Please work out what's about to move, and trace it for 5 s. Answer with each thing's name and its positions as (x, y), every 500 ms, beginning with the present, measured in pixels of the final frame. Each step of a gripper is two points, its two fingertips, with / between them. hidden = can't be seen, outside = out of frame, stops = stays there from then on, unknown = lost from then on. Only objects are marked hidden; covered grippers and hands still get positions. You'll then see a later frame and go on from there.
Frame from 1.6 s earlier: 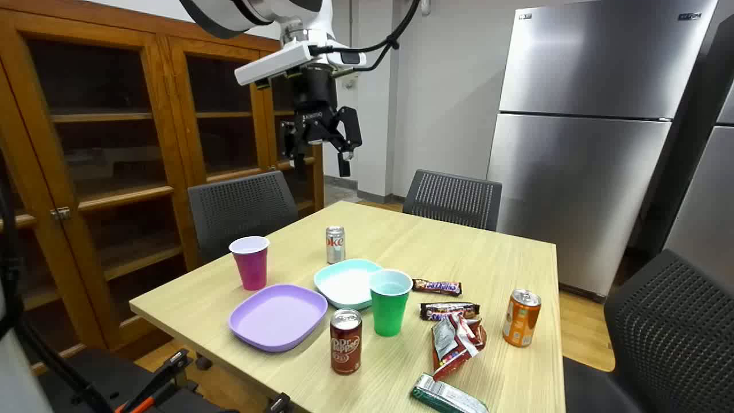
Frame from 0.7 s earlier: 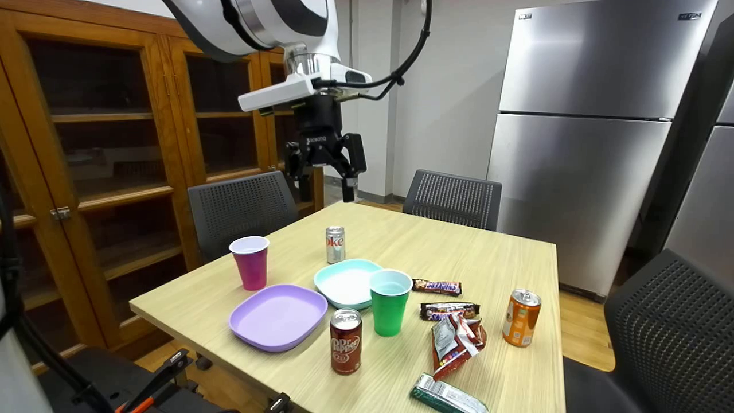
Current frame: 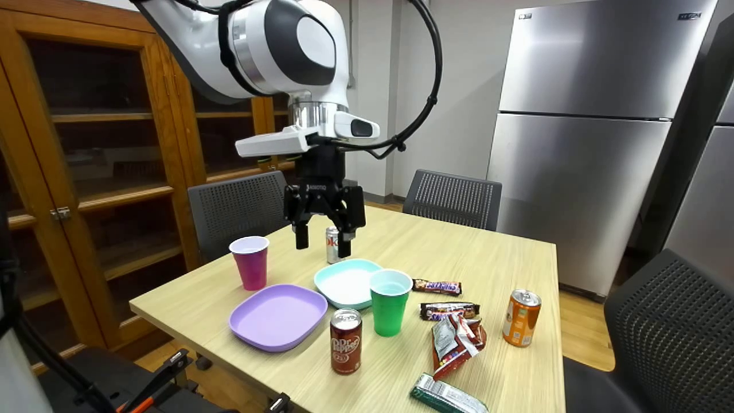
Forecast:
dark red Dr Pepper can: (345, 342) (345, 342) (345, 342) (345, 342) (345, 342) (345, 342) (345, 342) (346, 342) (346, 342) (346, 334) (343, 309)
gripper: (345, 256)/(304, 249) (345, 255)/(304, 248) (347, 265)/(308, 256) (354, 291)/(319, 276) (357, 313)/(324, 294) (359, 327)/(326, 307) (358, 335)/(327, 313) (359, 338)/(330, 316) (354, 338)/(334, 323) (356, 334)/(335, 319) (351, 306)/(332, 293)

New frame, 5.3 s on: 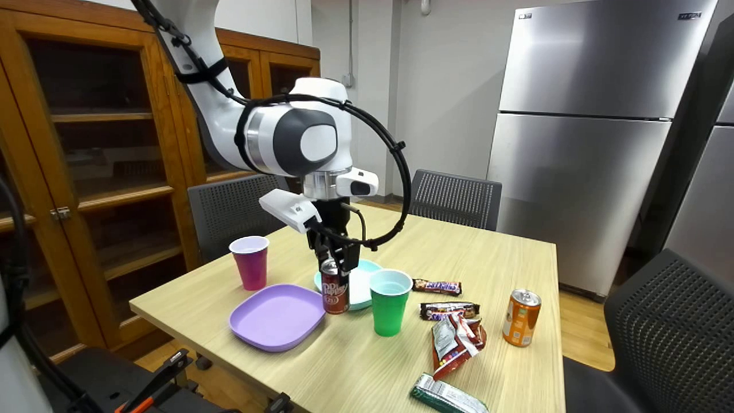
dark red Dr Pepper can: (335, 286) (337, 266) (340, 269) (343, 273) (345, 277) stops
gripper: (343, 283)/(324, 272) (344, 262)/(326, 253) (350, 262)/(332, 254) (351, 268)/(333, 260) (353, 272)/(335, 264) (357, 270)/(331, 259) (363, 250)/(334, 241) (365, 247)/(335, 238) (366, 244)/(336, 235) (360, 224)/(332, 218) (352, 216)/(324, 210)

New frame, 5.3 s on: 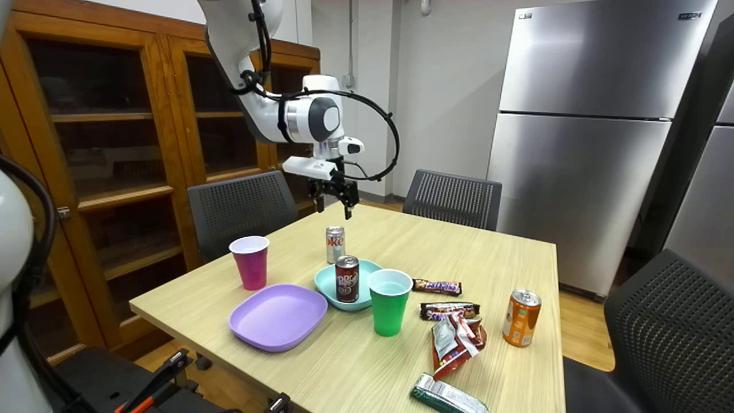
silver Diet Coke can: (335, 245) (335, 245) (335, 245) (335, 245) (335, 245) (335, 245) (335, 245) (341, 235) (347, 228) (345, 242) (338, 256)
gripper: (348, 217)/(322, 212) (347, 220)/(322, 216) (348, 226)/(324, 222) (349, 233)/(325, 229) (348, 235)/(325, 232) (345, 237)/(328, 234) (344, 237)/(328, 234) (346, 221)/(329, 219) (359, 219)/(340, 217) (356, 235)/(336, 233) (350, 246)/(329, 245)

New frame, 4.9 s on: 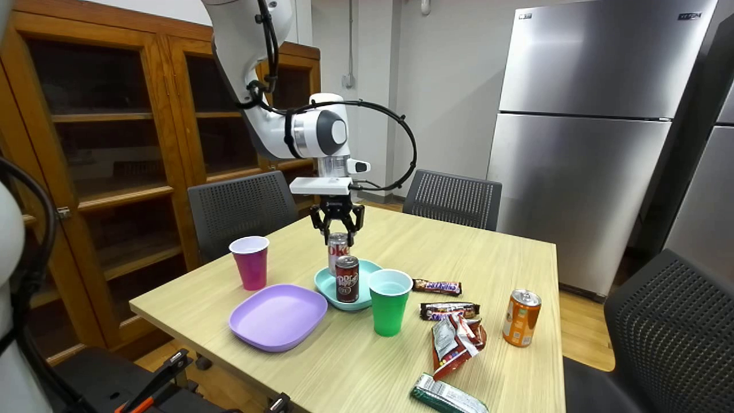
gripper: (350, 245)/(329, 244) (348, 253)/(326, 252) (346, 253)/(325, 253) (354, 246)/(322, 246) (372, 230)/(342, 227) (397, 227)/(370, 220) (407, 230)/(382, 221) (407, 230)/(382, 221) (418, 239)/(394, 228) (431, 258)/(412, 245) (436, 270)/(419, 258)

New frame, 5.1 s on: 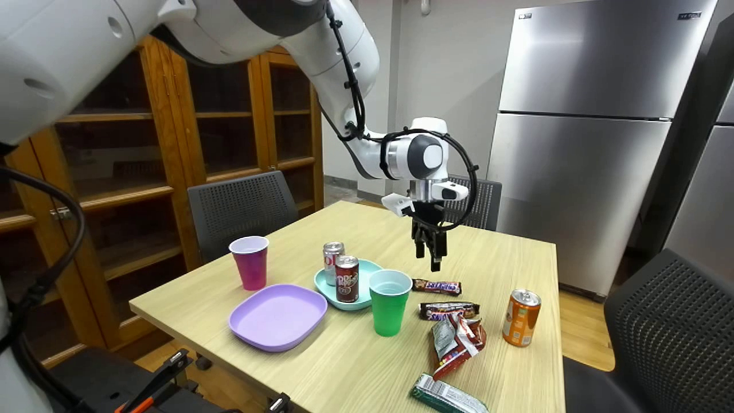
brown Snickers bar: (436, 287) (436, 287) (436, 287) (436, 287) (436, 287) (436, 287) (436, 287) (436, 287) (438, 288) (443, 280) (446, 256)
gripper: (436, 271)/(420, 259) (440, 280)/(426, 268) (444, 289)/(431, 276) (446, 289)/(433, 276) (449, 286)/(435, 273) (449, 286)/(435, 273) (444, 293)/(431, 279) (442, 298)/(430, 283) (441, 297)/(436, 289) (446, 285)/(444, 282) (451, 260)/(449, 257)

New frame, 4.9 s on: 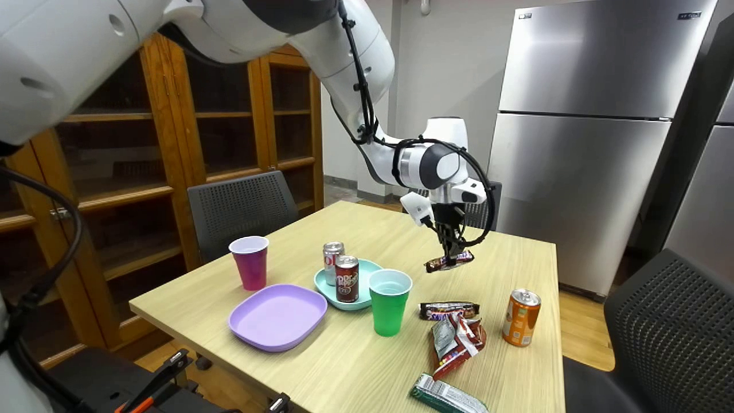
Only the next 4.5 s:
brown Snickers bar: (448, 262) (439, 241) (418, 232) (390, 233) (363, 239) (340, 248) (319, 257) (297, 267) (275, 278) (254, 290)
gripper: (452, 266)/(450, 263) (442, 245)/(439, 242) (424, 232)/(420, 230) (396, 234)/(391, 233) (368, 237)/(363, 236) (348, 245)/(343, 244) (330, 252)/(324, 252) (300, 265)/(294, 264) (280, 279)/(275, 278) (262, 289)/(256, 288)

